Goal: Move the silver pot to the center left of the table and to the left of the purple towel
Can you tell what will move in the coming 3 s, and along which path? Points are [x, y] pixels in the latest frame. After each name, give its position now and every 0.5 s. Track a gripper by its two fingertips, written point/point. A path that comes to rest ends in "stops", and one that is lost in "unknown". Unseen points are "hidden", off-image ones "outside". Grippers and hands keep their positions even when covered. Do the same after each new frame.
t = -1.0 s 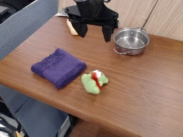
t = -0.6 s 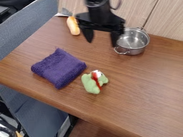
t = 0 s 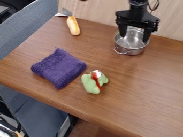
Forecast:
silver pot: [132, 41] [131, 41] [130, 42] [124, 40] [106, 21] [61, 21] [35, 32]
black robot gripper: [123, 37]/[145, 43] [135, 43]/[154, 50] [138, 49]/[149, 53] [137, 46]/[141, 49] [121, 25]/[125, 27] [77, 25]/[81, 26] [51, 35]/[55, 36]

